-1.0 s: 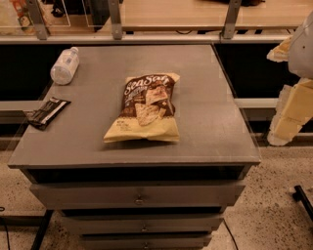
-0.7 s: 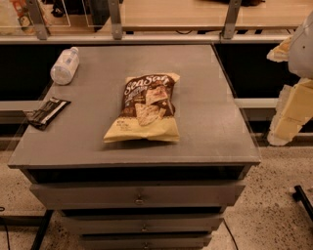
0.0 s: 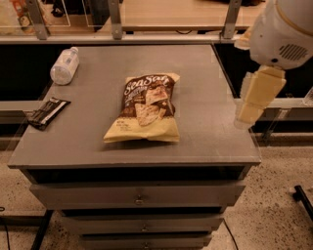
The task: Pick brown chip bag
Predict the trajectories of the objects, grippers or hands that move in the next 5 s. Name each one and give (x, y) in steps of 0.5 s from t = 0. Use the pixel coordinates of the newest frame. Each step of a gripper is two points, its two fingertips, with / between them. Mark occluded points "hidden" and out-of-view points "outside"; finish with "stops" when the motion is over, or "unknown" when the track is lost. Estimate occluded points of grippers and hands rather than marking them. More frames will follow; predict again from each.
robot gripper with yellow fingers: (242, 125)/(236, 45) (207, 127)/(207, 47) (173, 128)/(178, 49) (146, 132)/(154, 54) (139, 135)/(148, 60) (137, 134)/(147, 61) (138, 130)/(148, 62) (140, 128)/(150, 67) (144, 132)/(155, 78) (146, 128)/(154, 94) (148, 124)/(152, 106)

